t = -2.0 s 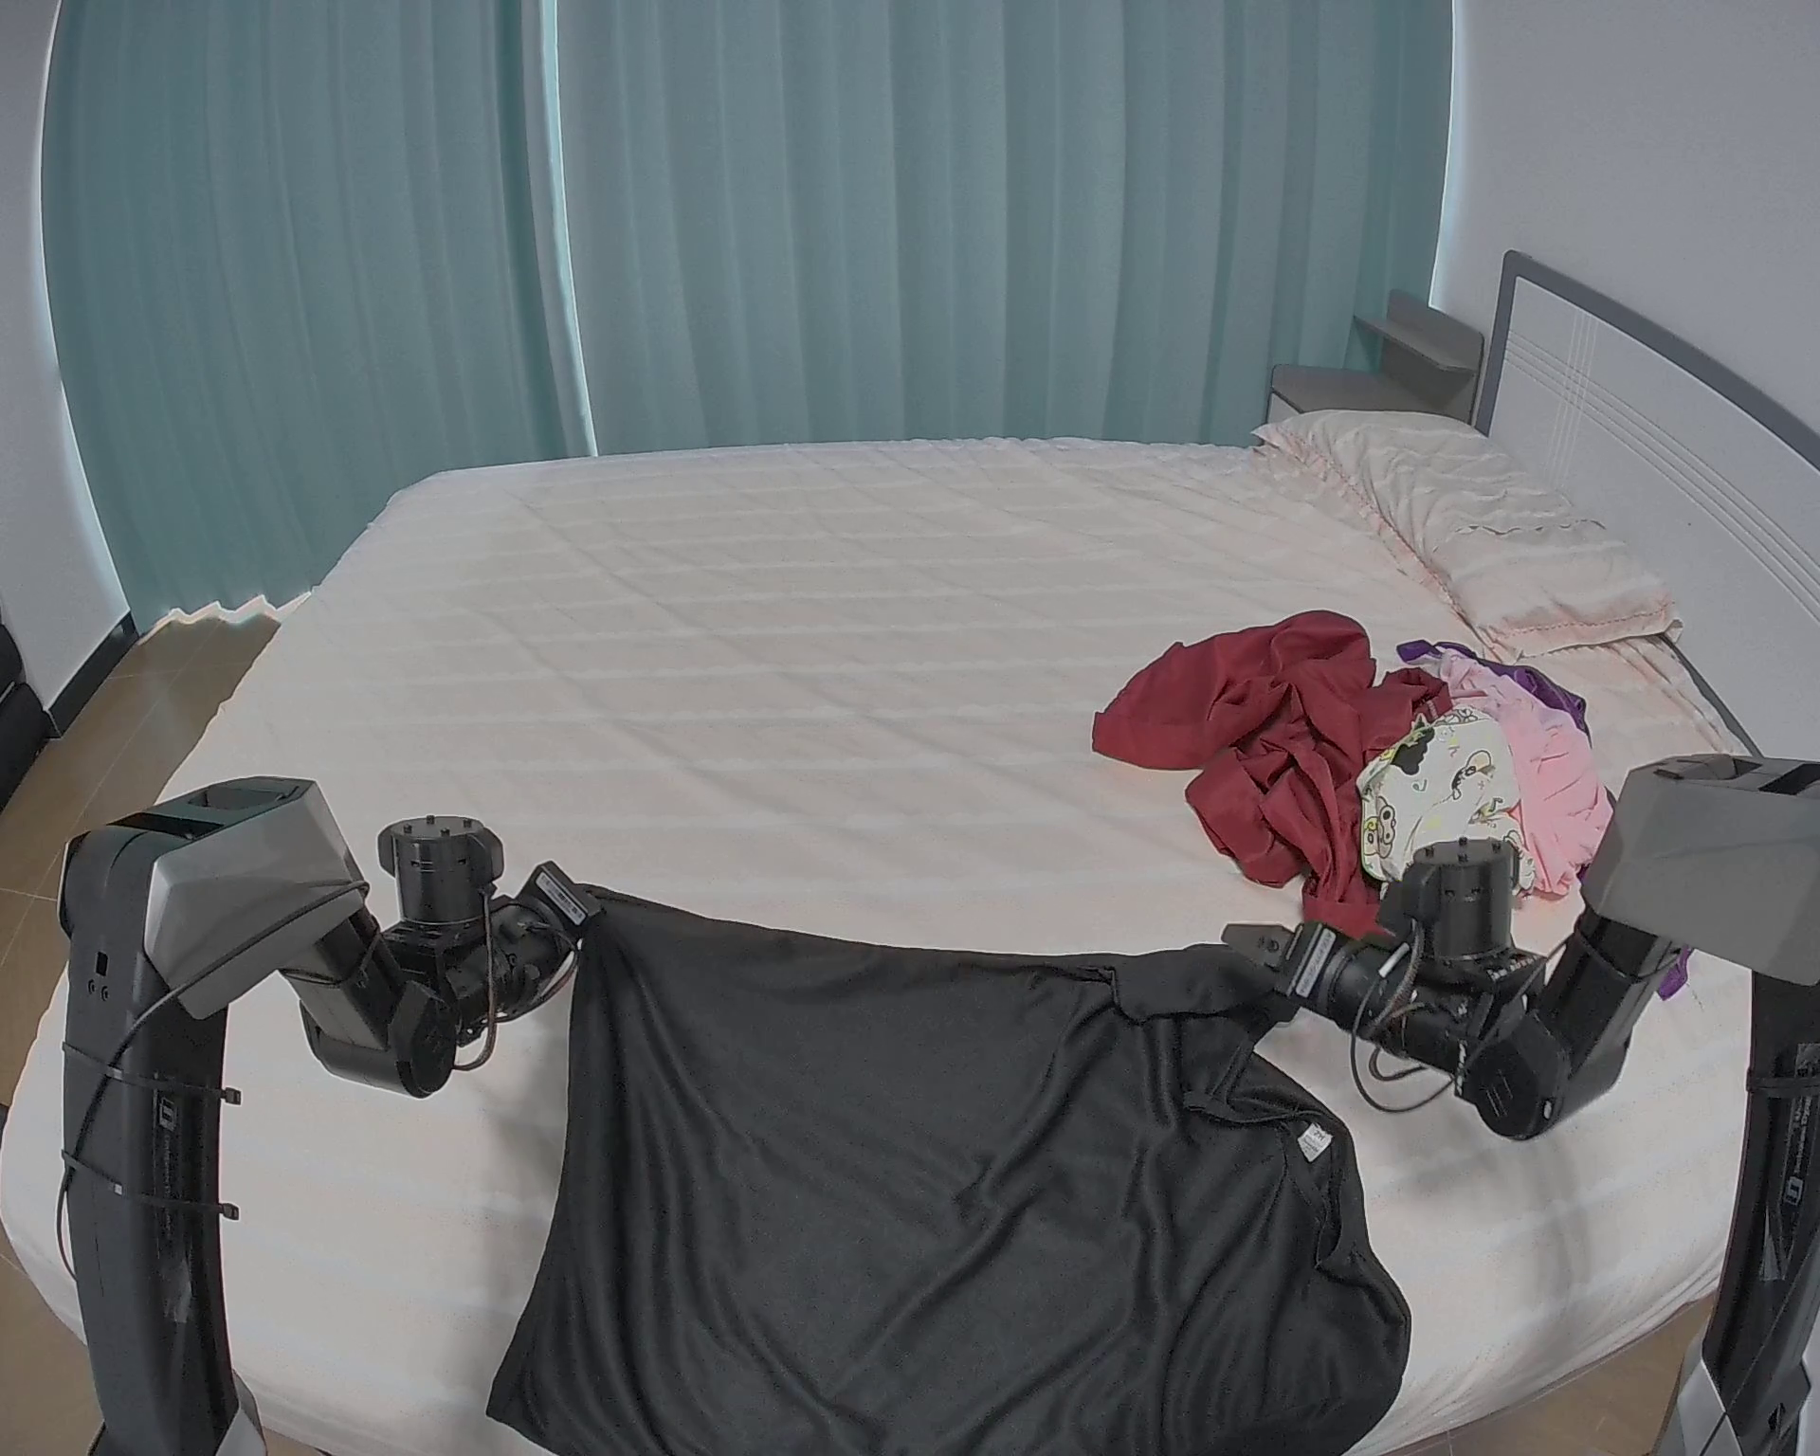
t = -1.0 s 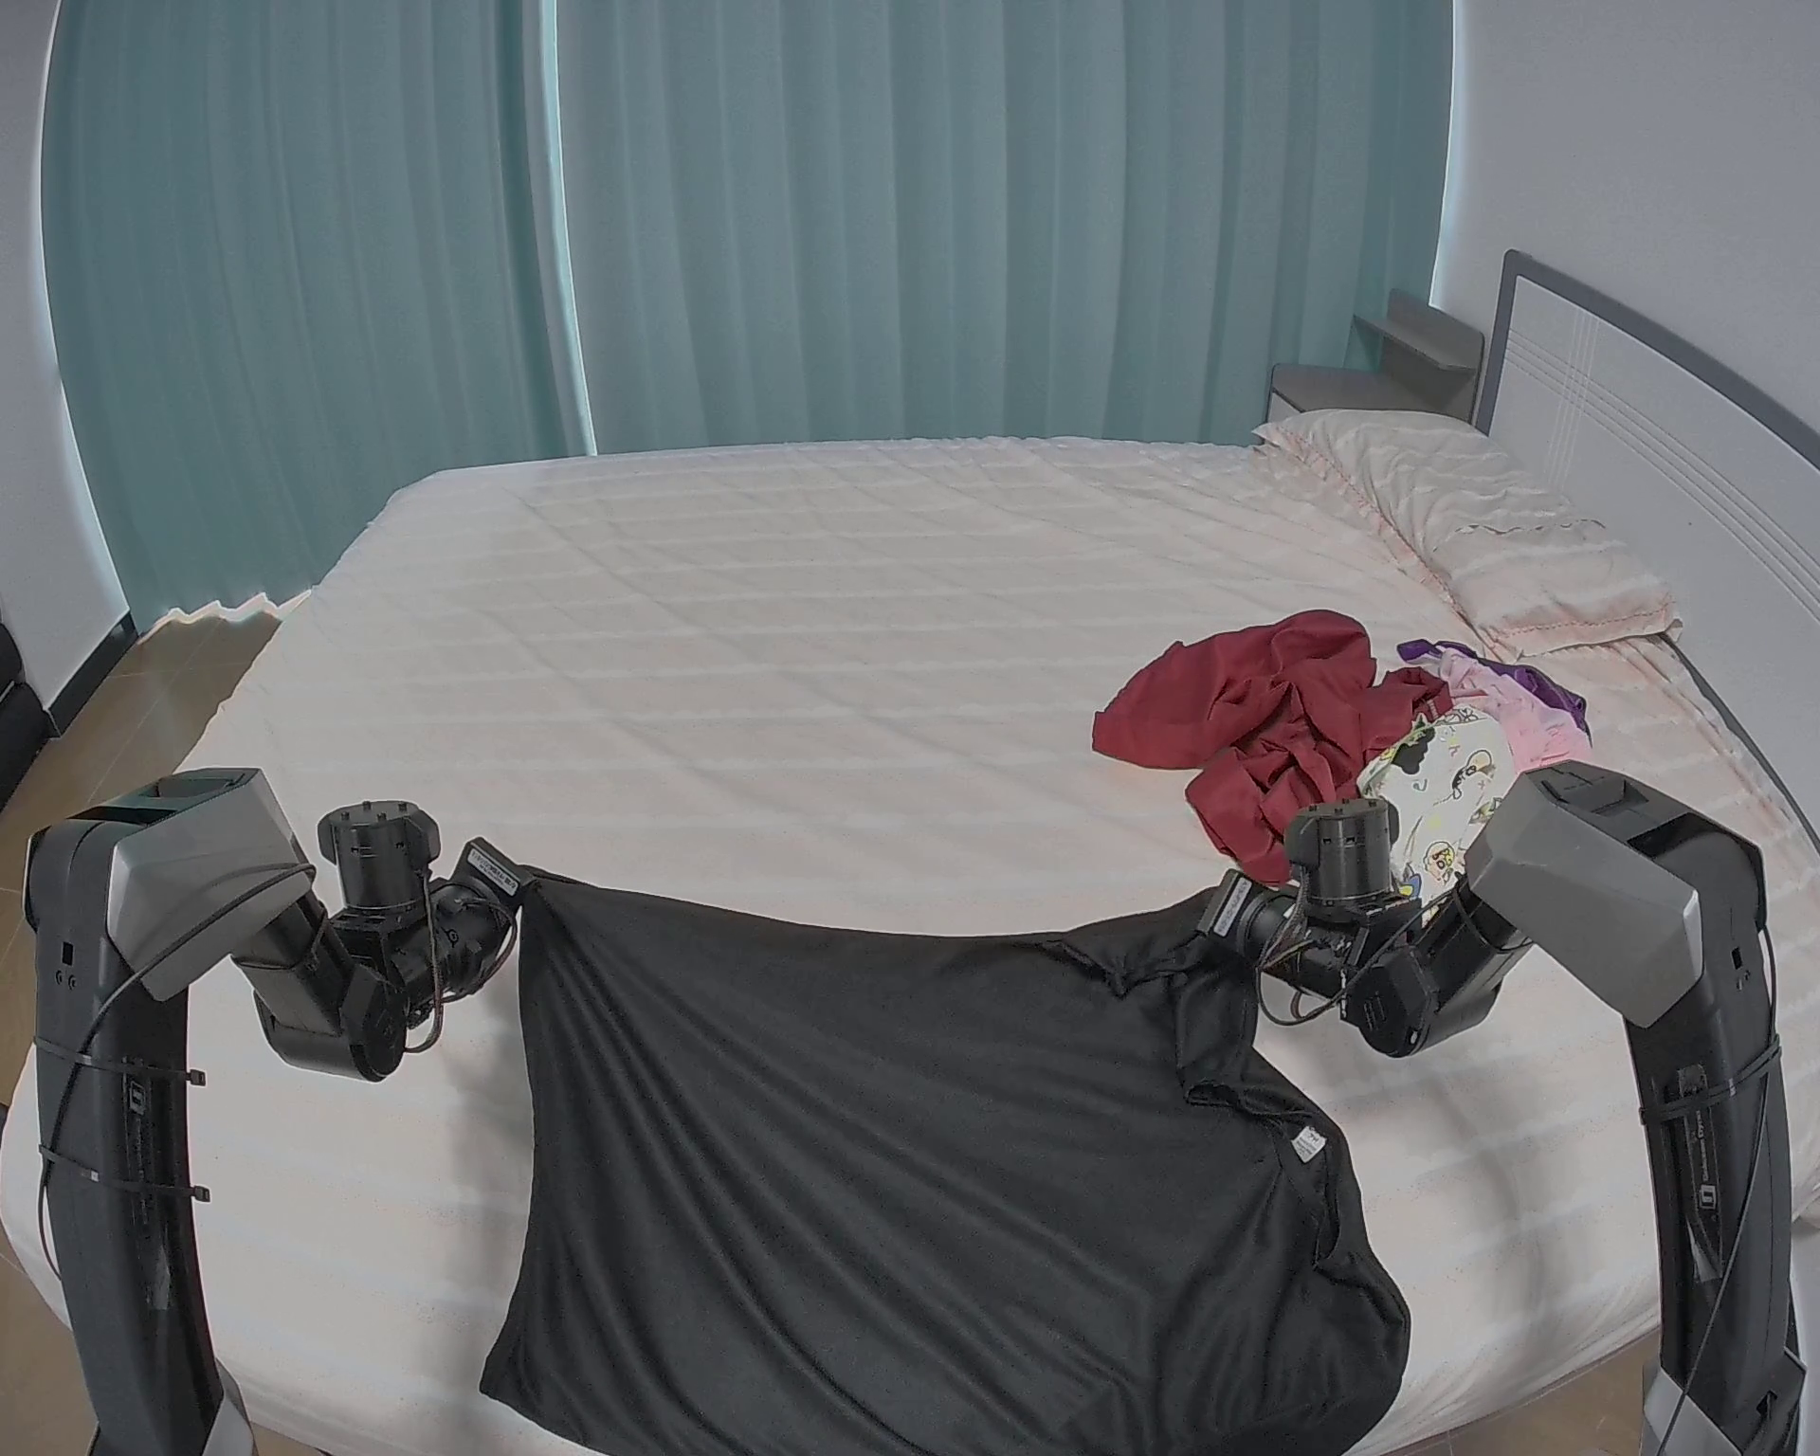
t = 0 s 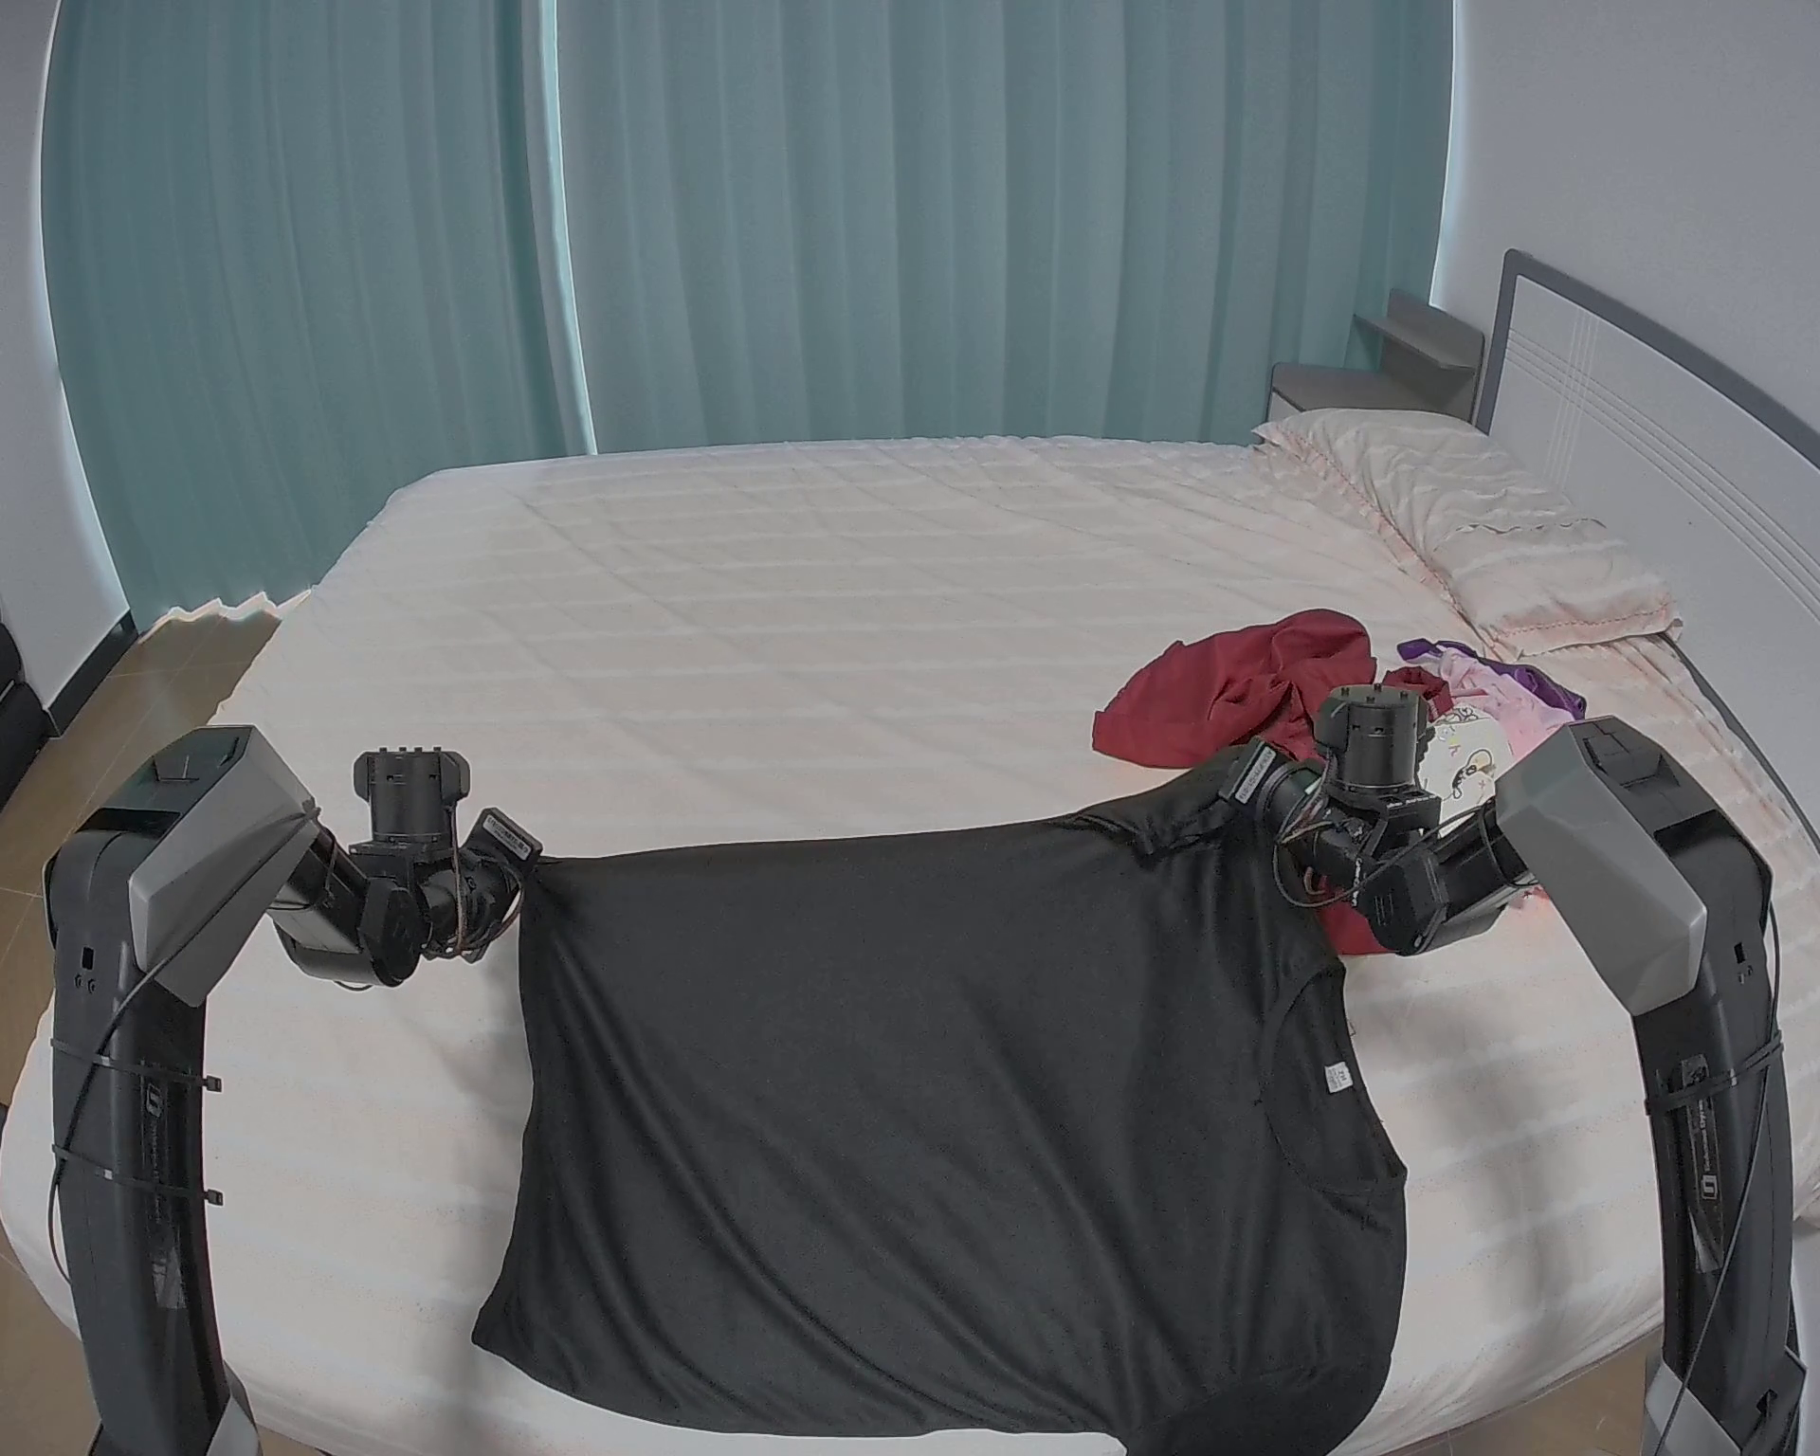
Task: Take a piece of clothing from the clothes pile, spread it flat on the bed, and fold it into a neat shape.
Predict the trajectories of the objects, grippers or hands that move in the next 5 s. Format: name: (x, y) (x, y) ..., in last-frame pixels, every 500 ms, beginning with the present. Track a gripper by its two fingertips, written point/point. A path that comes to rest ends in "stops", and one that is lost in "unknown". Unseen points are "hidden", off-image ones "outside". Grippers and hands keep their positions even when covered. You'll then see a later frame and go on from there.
black t-shirt: (950, 1135) (950, 1145) (950, 1155) (950, 1163) (953, 1160) (953, 1157) (953, 1143) (950, 1083) (950, 1025) stops
robot's left gripper: (521, 875)/(524, 869) (498, 942)/(553, 855) (502, 928)/(537, 826) (492, 938)/(524, 834) (490, 936)/(522, 832) (490, 937)/(521, 832) (490, 930)/(524, 823) (498, 1077)/(546, 967) (493, 1220)/(569, 1130) (509, 1195)/(595, 1115) (540, 1179)/(552, 1170)
robot's right gripper: (1247, 768)/(1252, 772) (1187, 786)/(1267, 839) (1126, 817)/(1208, 876) (1116, 829)/(1198, 888) (1132, 715)/(1193, 793) (1220, 695)/(1276, 778) (1258, 839)/(1328, 915) (1323, 978)/(1393, 1051) (1347, 1032)/(1411, 1108) (1335, 1028)/(1398, 1101) (1329, 1037)/(1393, 1108)

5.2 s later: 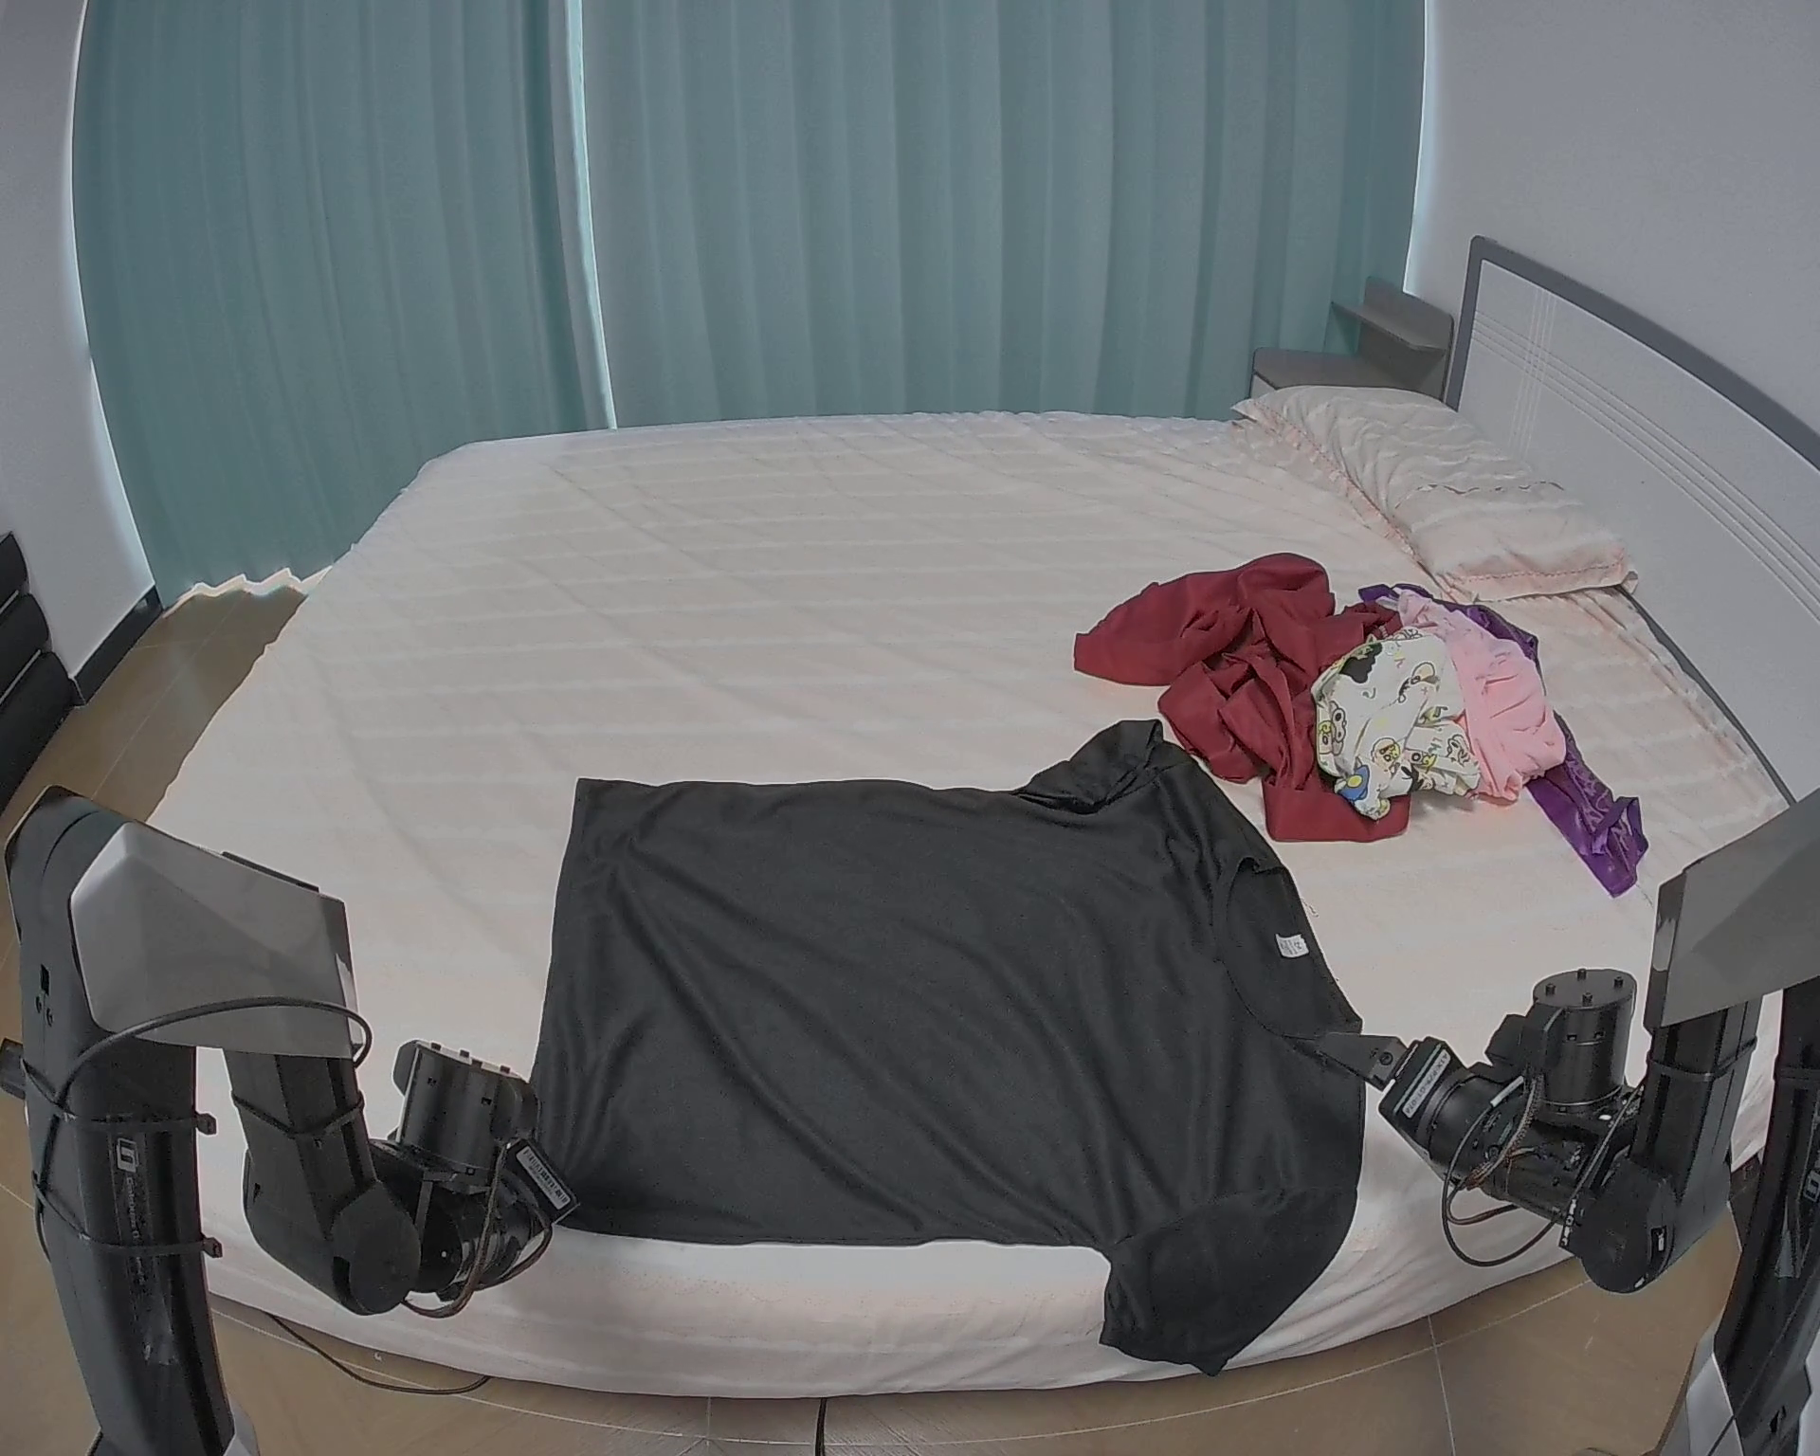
robot's right gripper: (1329, 1041)/(1394, 1112) (1322, 1075)/(1393, 1127) (1282, 1105)/(1363, 1134) (1272, 1100)/(1350, 1127) (1323, 1009)/(1328, 1011) (1286, 927)/(1312, 938) (1326, 952)/(1400, 992) (1303, 1115)/(1380, 1147) (1252, 1203)/(1345, 1213) (1236, 1270)/(1334, 1269) (1288, 1275)/(1293, 1275)

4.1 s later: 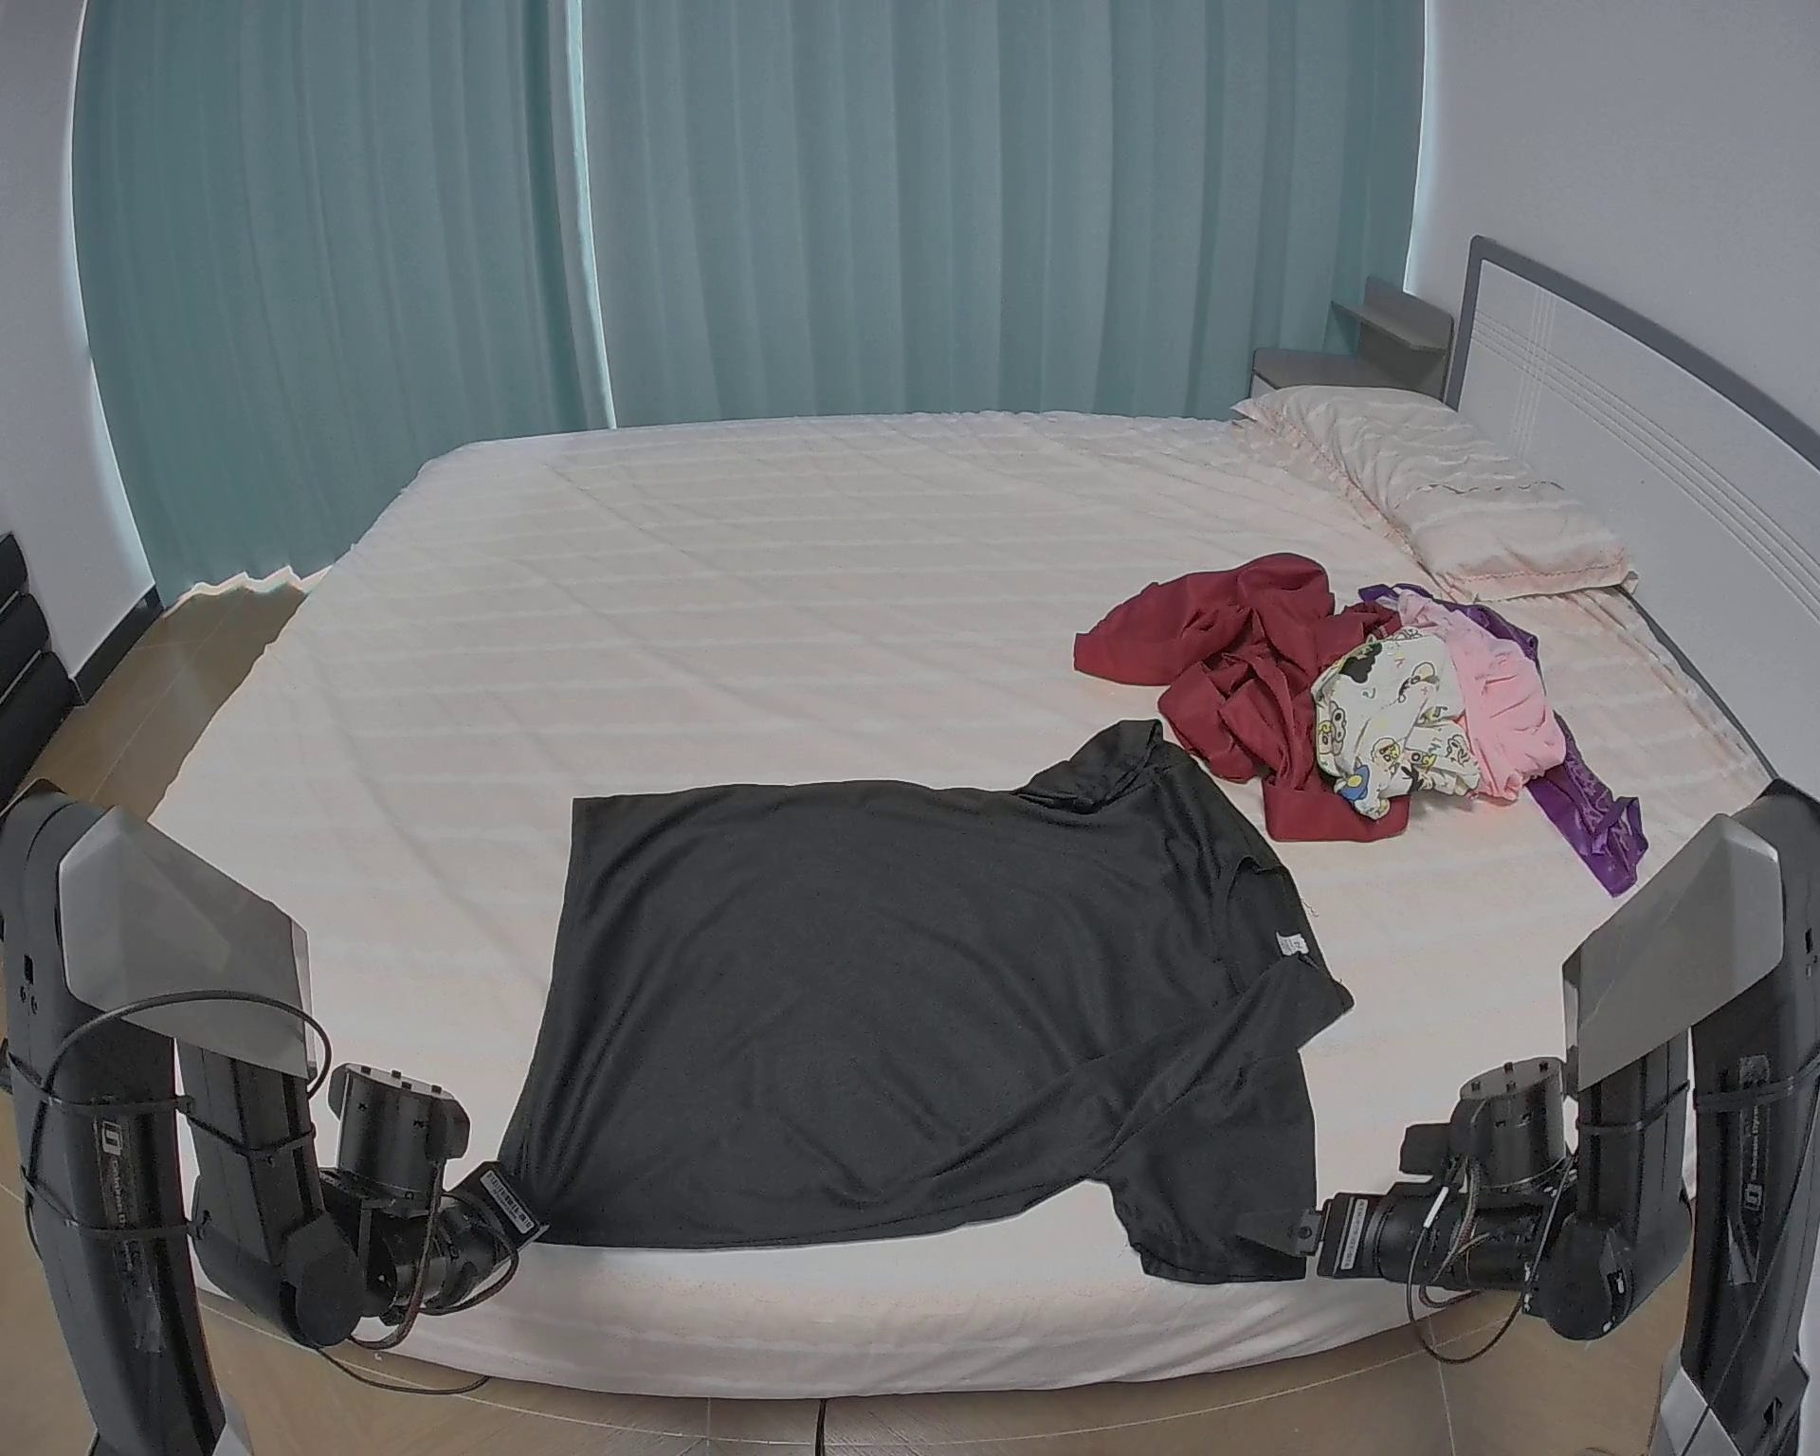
robot's left gripper: (516, 1226)/(520, 1222) (515, 1226)/(520, 1222) (514, 1222)/(519, 1218) (510, 1219)/(514, 1215) (483, 1218)/(488, 1215) (471, 1241)/(477, 1239) (479, 1254)/(485, 1252) (493, 1265)/(499, 1263) stops
robot's right gripper: (1246, 1219)/(1339, 1224) (1235, 1269)/(1330, 1268) (1301, 1275)/(1306, 1275) (1356, 1283)/(1361, 1283) (1401, 1349)/(1406, 1347) (1400, 1390)/(1406, 1388) (1354, 1307)/(1388, 1301) (1270, 1155)/(1368, 1162) (1264, 1112)/(1333, 1120) (1288, 989)/(1293, 990) (1257, 975)/(1347, 993)

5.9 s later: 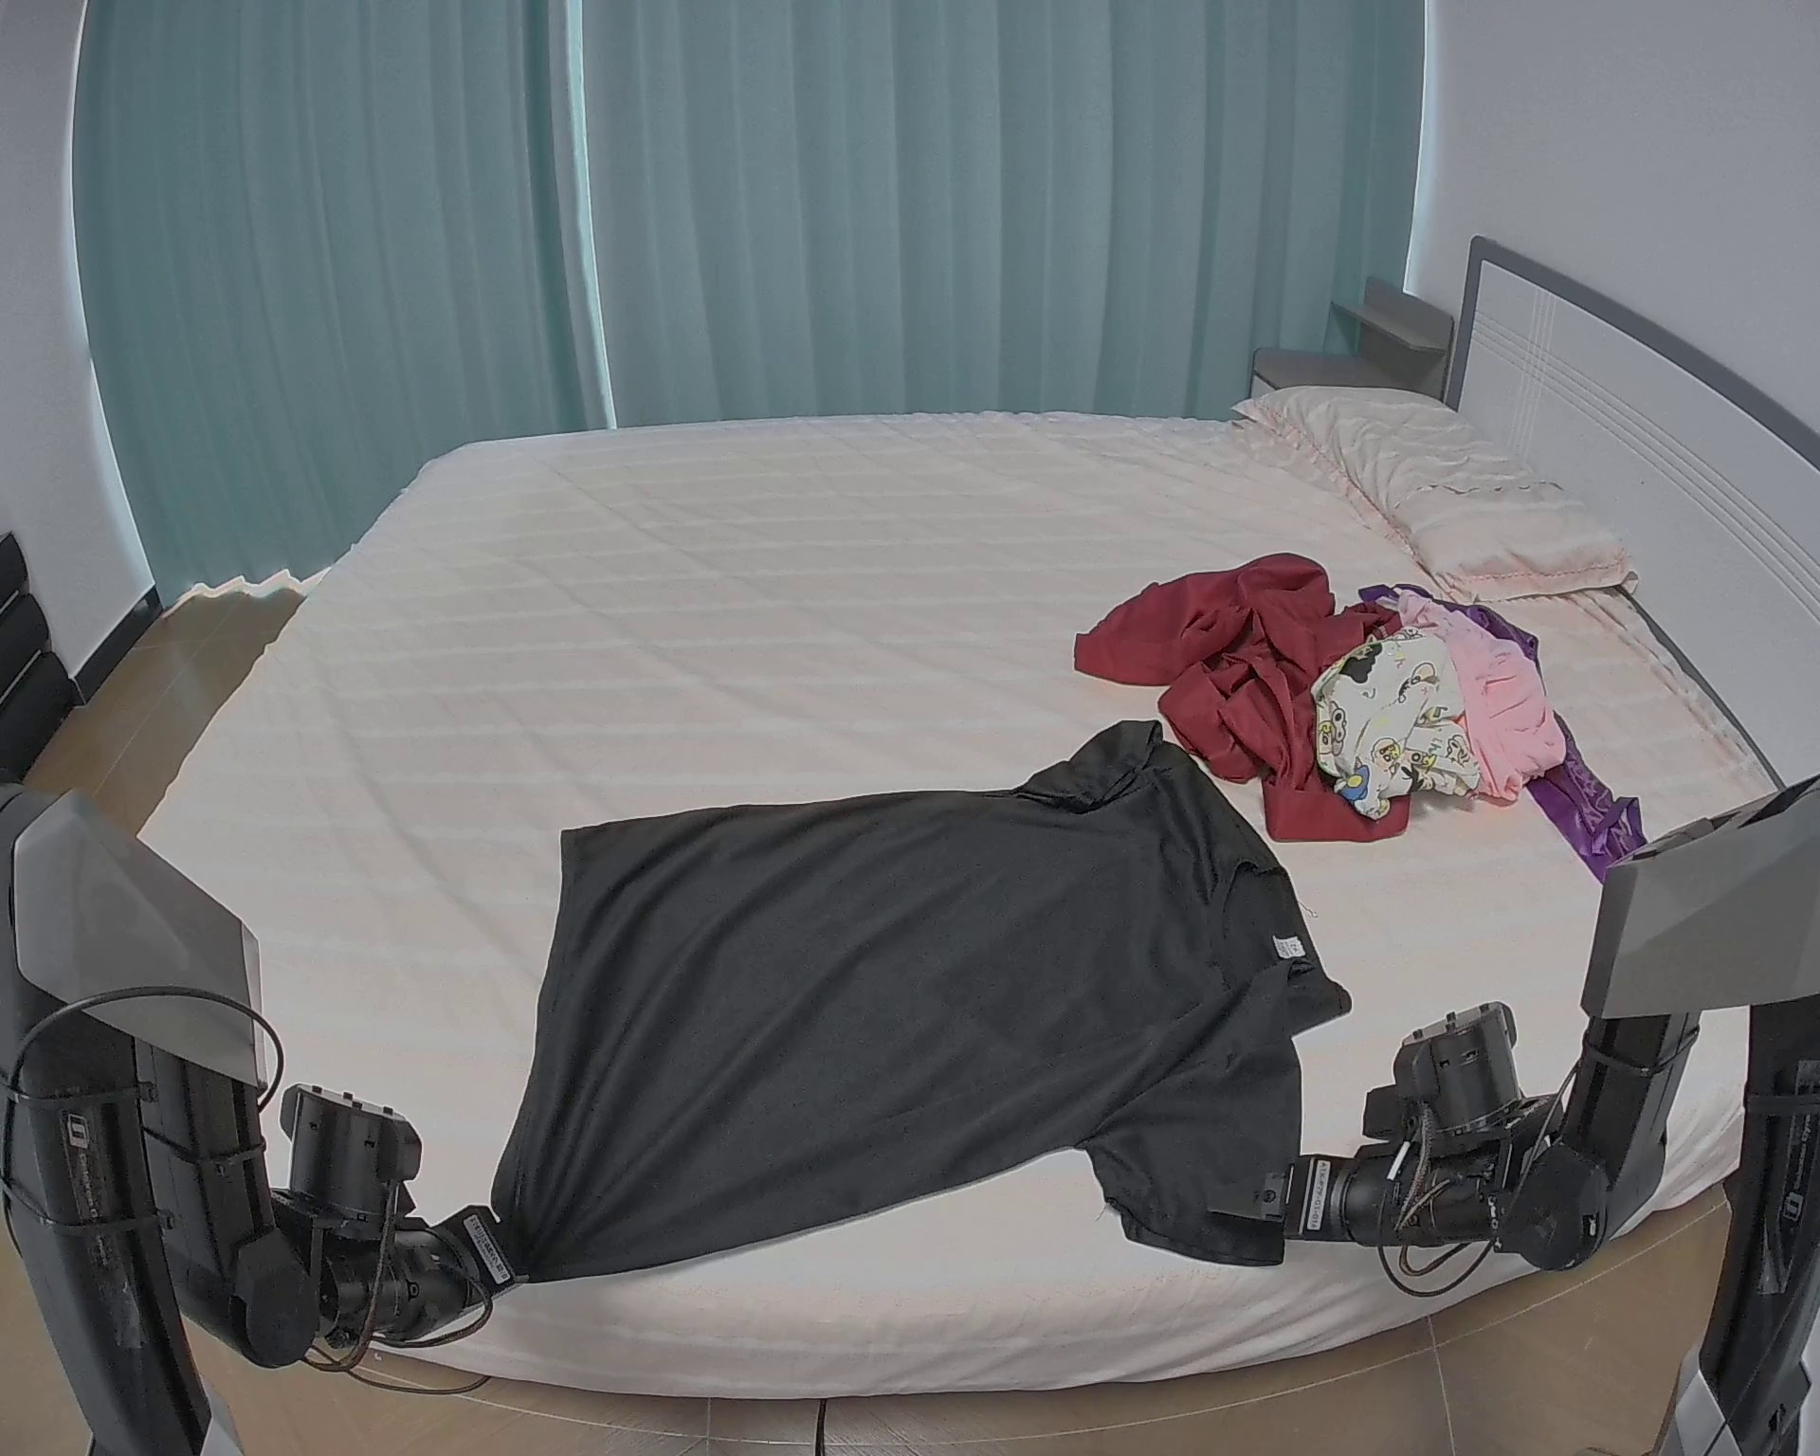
black t-shirt: (910, 1010) (910, 1010) (910, 1010) (912, 1012) (918, 1022) (927, 1044) (921, 1072) (916, 1118) (910, 1132) (913, 1093) (915, 1054)
robot's left gripper: (508, 1271)/(514, 1268) (509, 1271)/(514, 1269) (509, 1271)/(515, 1268) (510, 1270)/(515, 1266) (507, 1271)/(512, 1268) (488, 1272)/(494, 1269) (470, 1298)/(476, 1296) (450, 1356)/(457, 1356) (436, 1361)/(443, 1361) (430, 1231)/(436, 1229) (435, 1148)/(441, 1145)
robot's right gripper: (1217, 1195)/(1319, 1206) (1206, 1198)/(1309, 1223) (1196, 1195)/(1299, 1230) (1253, 1229)/(1261, 1231) (1304, 1252)/(1310, 1253) (1367, 1292)/(1373, 1292) (1396, 1350)/(1402, 1350) (1408, 1376)/(1414, 1374) (1416, 1341)/(1423, 1340) (1404, 1143)/(1410, 1143) (1362, 1032)/(1368, 1033)

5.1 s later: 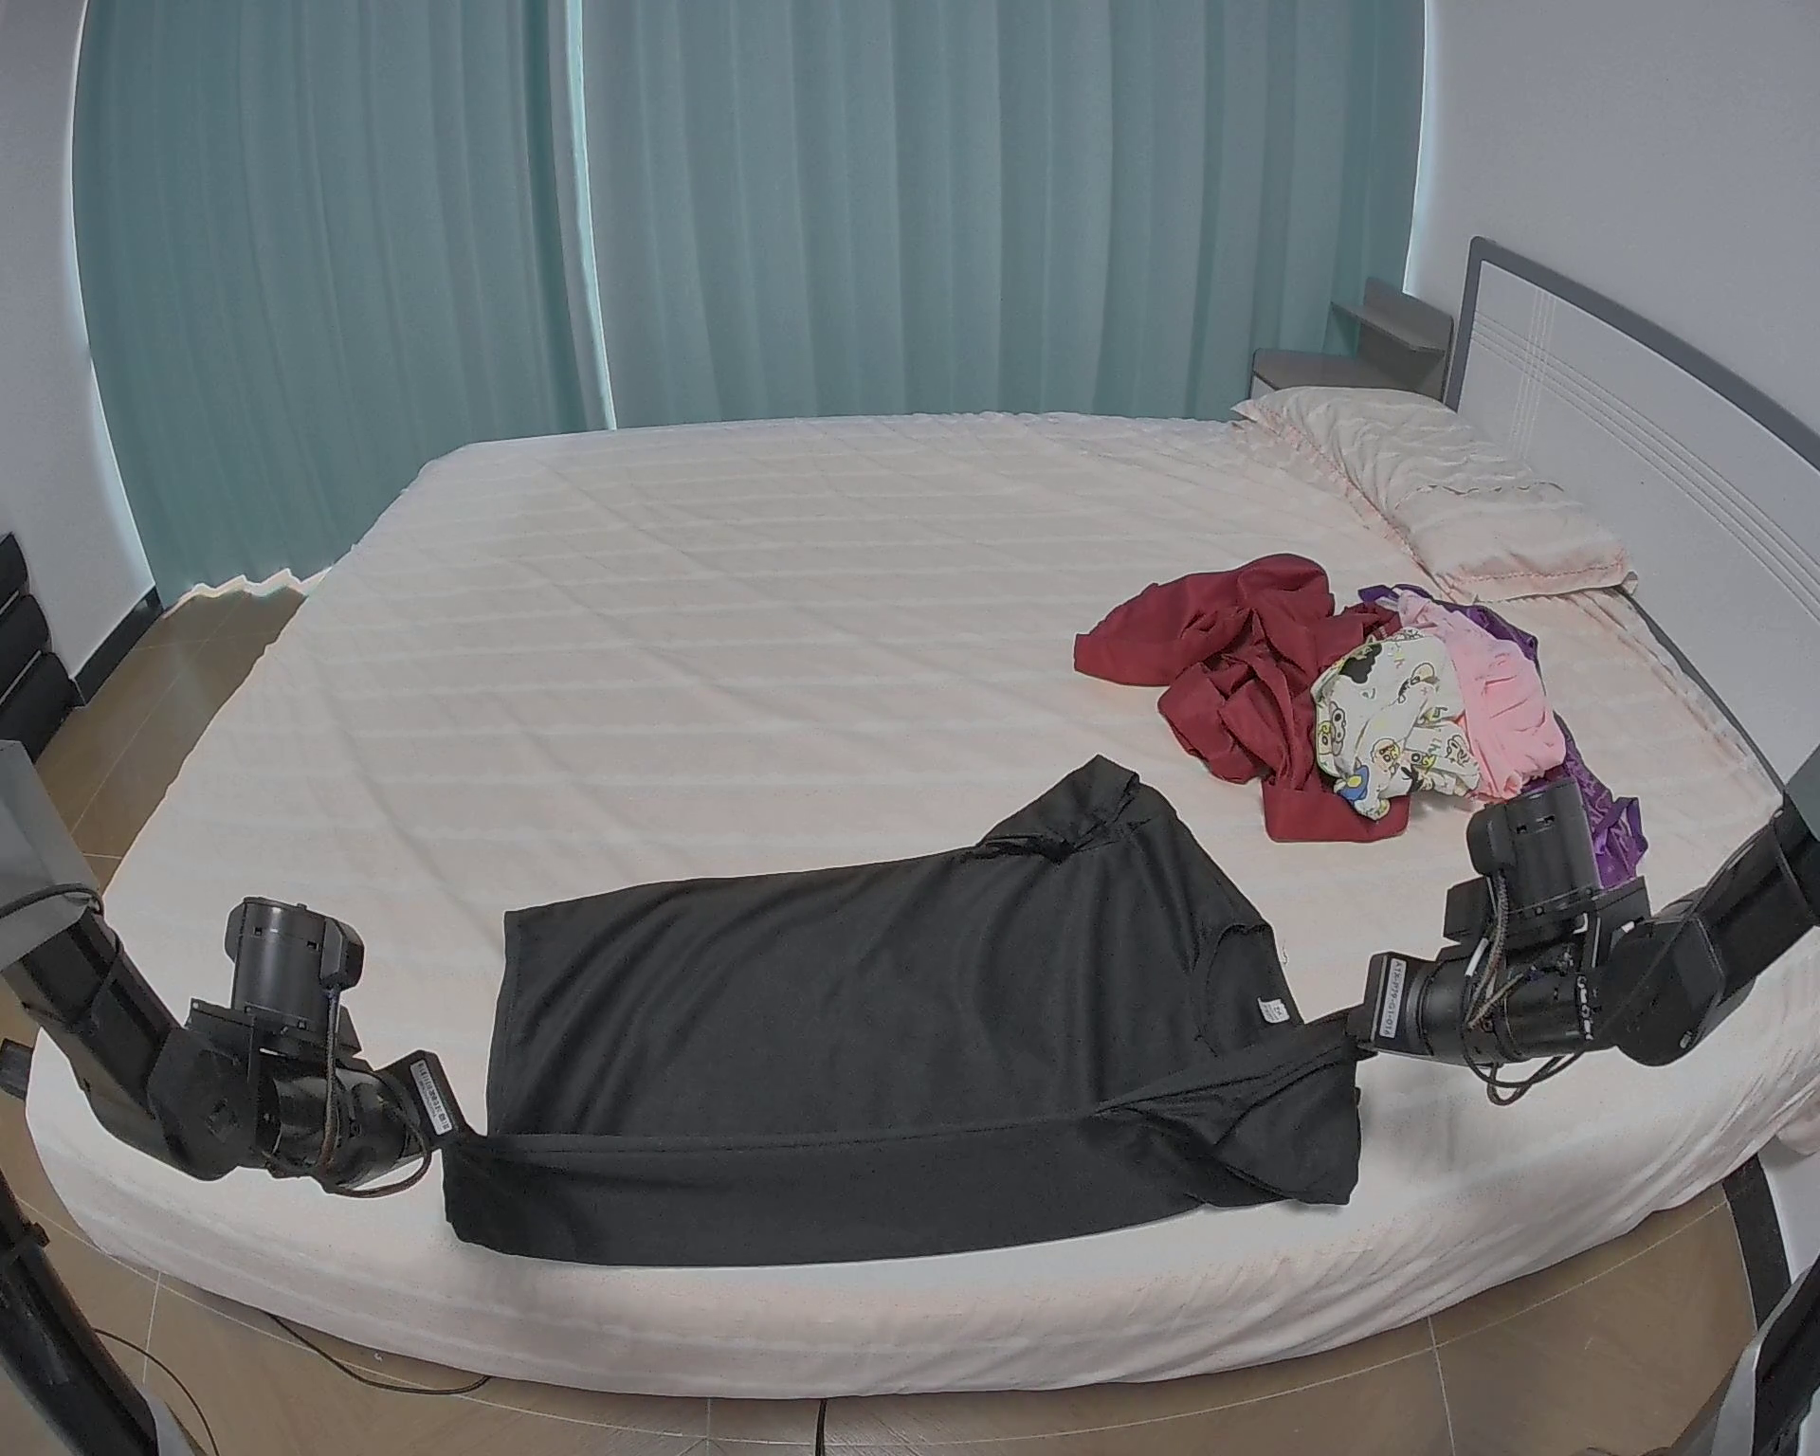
robot's left gripper: (441, 1131)/(446, 1128) (466, 1119)/(472, 1116) (484, 1111)/(492, 1107) (442, 1148)/(539, 1087) (462, 1161)/(531, 1061) (468, 1172)/(534, 1072) stops
robot's right gripper: (1354, 1020)/(1360, 1022) (1328, 999)/(1333, 1002) (1296, 994)/(1301, 996) (1235, 934)/(1322, 1006) (1215, 969)/(1299, 1050) (1195, 962)/(1275, 1042) (1228, 993)/(1247, 1009) (1257, 994)/(1262, 998) (1285, 993)/(1290, 997) (1283, 1004)/(1289, 1008) (1305, 1065)/(1311, 1069)

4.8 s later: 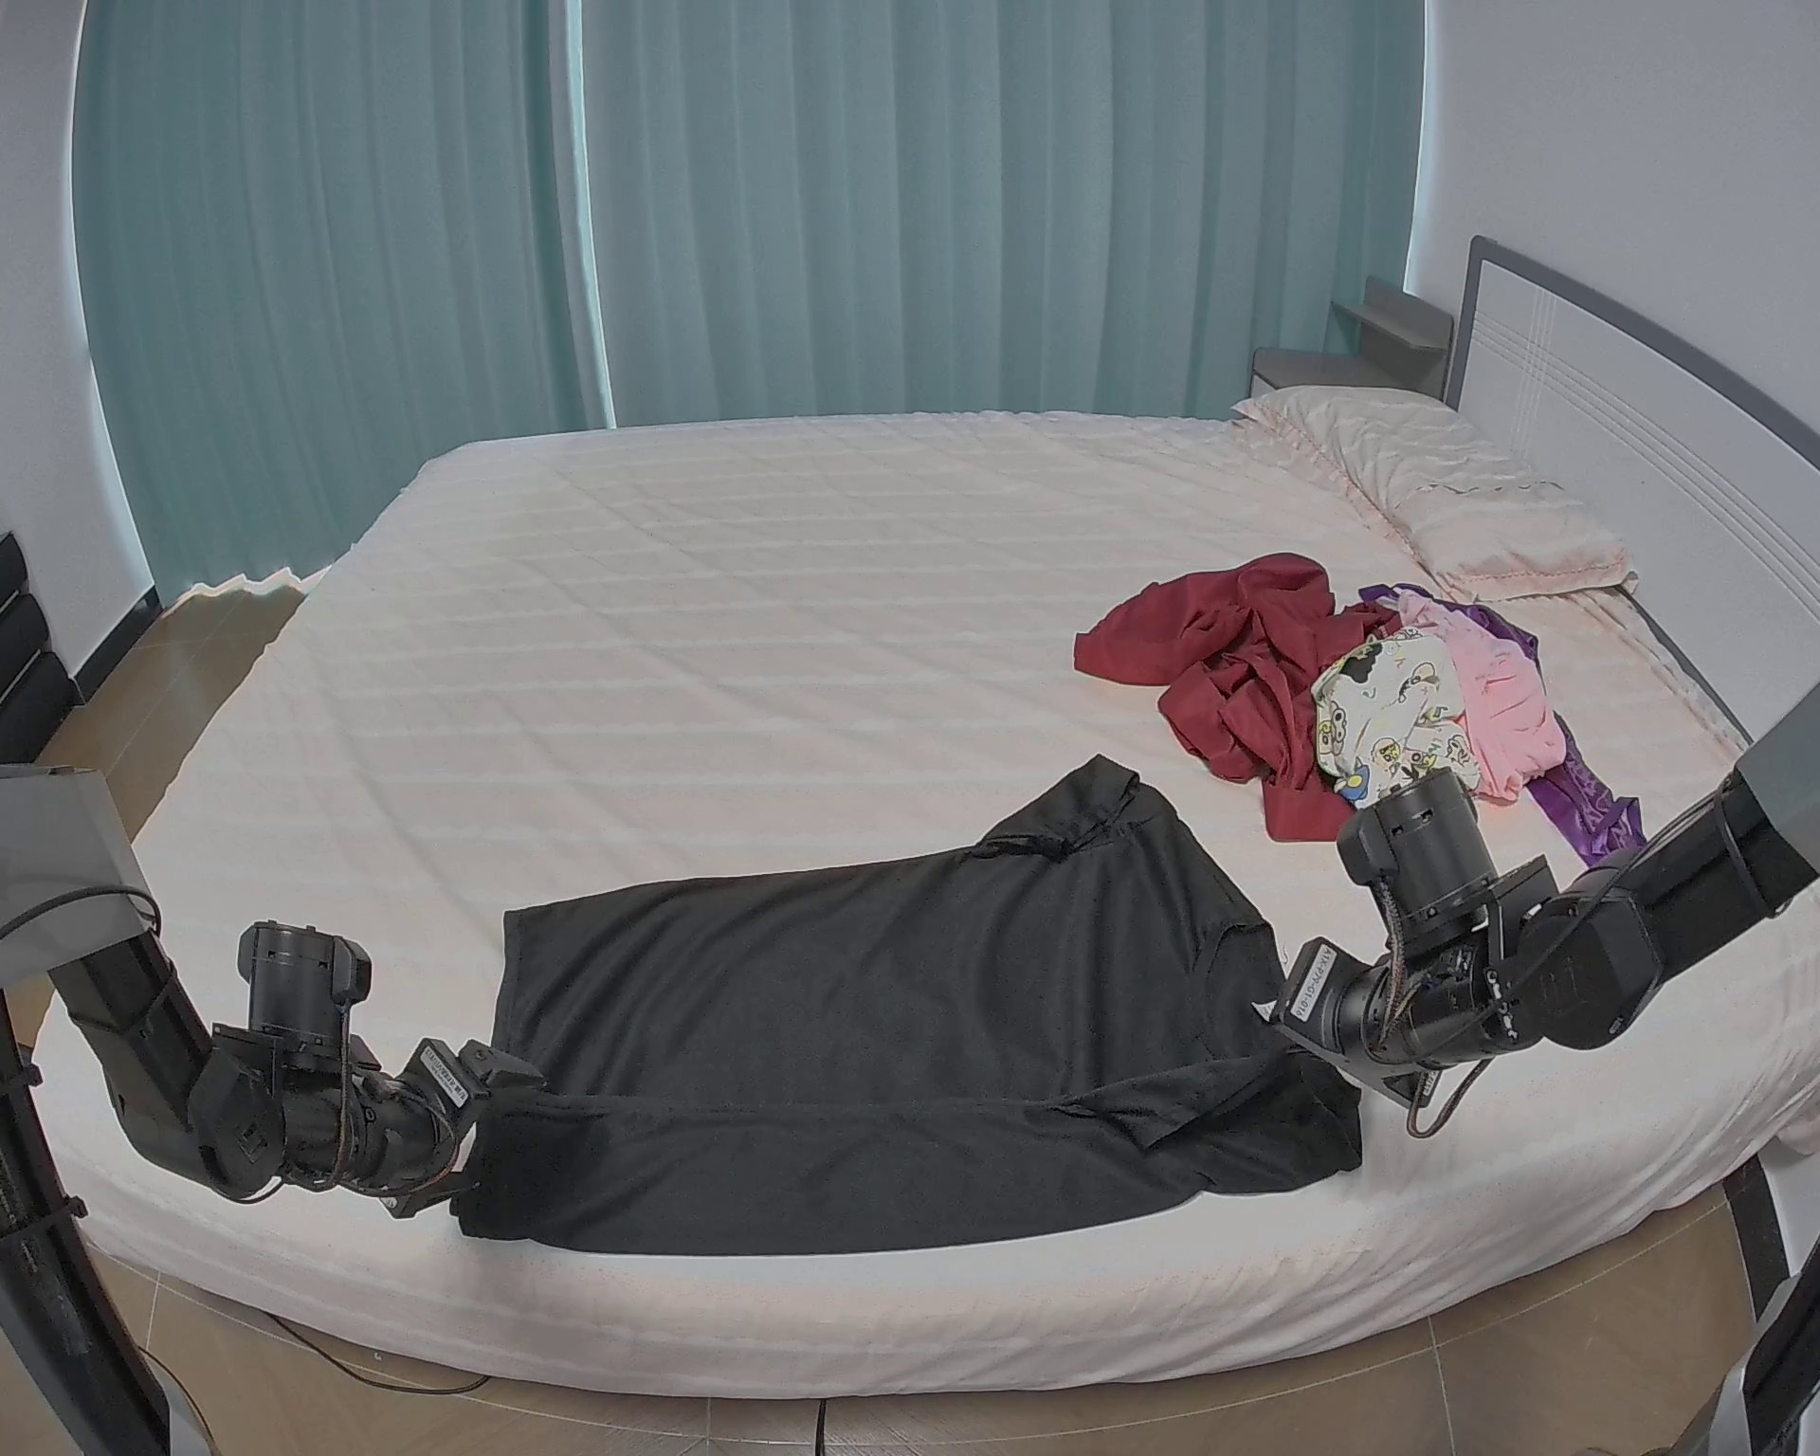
robot's left gripper: (469, 1178)/(536, 1080) (469, 1179)/(536, 1080) (469, 1182)/(536, 1083) (468, 1187)/(538, 1093) (467, 1194)/(538, 1100) (467, 1192)/(538, 1099) (467, 1192)/(538, 1099) (464, 1189)/(538, 1099) (440, 1169)/(522, 1099) (452, 1105)/(528, 1028) (470, 1089)/(553, 1027)
robot's right gripper: (1295, 1037)/(1301, 1041) (1270, 1096)/(1366, 1141) (1240, 1071)/(1351, 1122) (1216, 1063)/(1311, 1099) (1213, 1048)/(1302, 1088) (1244, 1065)/(1262, 1074) (1267, 1038)/(1271, 1041) (1250, 1023)/(1310, 1058) (1268, 1033)/(1346, 1079) stops

